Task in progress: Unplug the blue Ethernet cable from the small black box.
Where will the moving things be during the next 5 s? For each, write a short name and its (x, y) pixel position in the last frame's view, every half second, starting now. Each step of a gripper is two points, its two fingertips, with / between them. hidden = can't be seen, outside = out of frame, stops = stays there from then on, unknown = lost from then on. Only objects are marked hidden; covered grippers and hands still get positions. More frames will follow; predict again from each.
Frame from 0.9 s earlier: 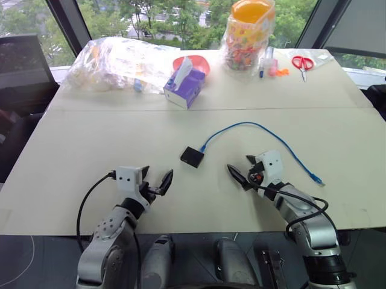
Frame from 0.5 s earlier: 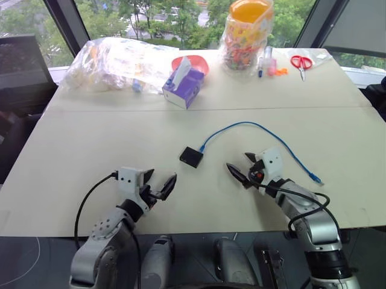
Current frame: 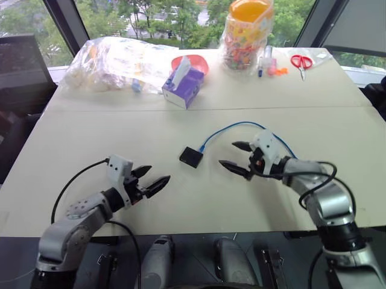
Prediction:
small black box: (192, 157) (192, 157) (189, 151) (187, 145) (187, 132) (183, 123) (182, 125) (180, 131) (179, 138) (171, 151) (168, 140)
blue Ethernet cable: (266, 134) (266, 134) (264, 132) (262, 130) (262, 127) (258, 129) (256, 130) (256, 131) (256, 133) (251, 138) (249, 139)
left gripper: (152, 166)/(170, 176) (148, 154)/(165, 165) (140, 148)/(159, 158) (132, 142)/(153, 151) (134, 134)/(156, 142) (167, 127)/(186, 138) (176, 124)/(193, 136) (179, 127)/(187, 135) (180, 134)/(183, 140) (173, 144)/(174, 154) (171, 133)/(172, 144)
right gripper: (232, 143)/(218, 161) (212, 125)/(218, 149) (205, 128)/(209, 145) (197, 130)/(201, 140) (194, 127)/(196, 131) (192, 120)/(193, 124) (191, 123)/(191, 127) (191, 128)/(191, 132) (193, 121)/(194, 141) (195, 137)/(200, 164) (183, 138)/(186, 161)

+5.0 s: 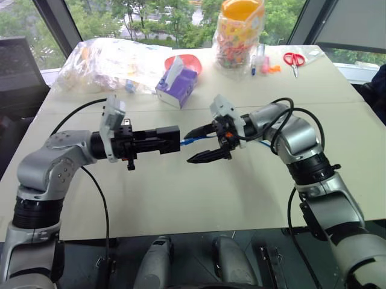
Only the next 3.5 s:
small black box: (168, 140) (169, 140) (169, 141) (168, 143) (169, 142) (165, 142) (175, 138) (183, 137)
blue Ethernet cable: (249, 139) (249, 140) (249, 140) (249, 141) (249, 140) (270, 135) (275, 134) (274, 135)
left gripper: (171, 133)/(172, 144) (171, 133)/(172, 144) (171, 134)/(172, 145) (171, 136)/(172, 147) (171, 136)/(172, 146) (167, 136)/(169, 145) (177, 133)/(179, 141) (185, 133)/(188, 140)
right gripper: (183, 138)/(186, 161) (182, 138)/(182, 156) (182, 140)/(181, 150) (182, 143)/(181, 149) (182, 143)/(182, 148) (208, 133)/(207, 137) (223, 120)/(216, 132) (230, 118)/(218, 136)

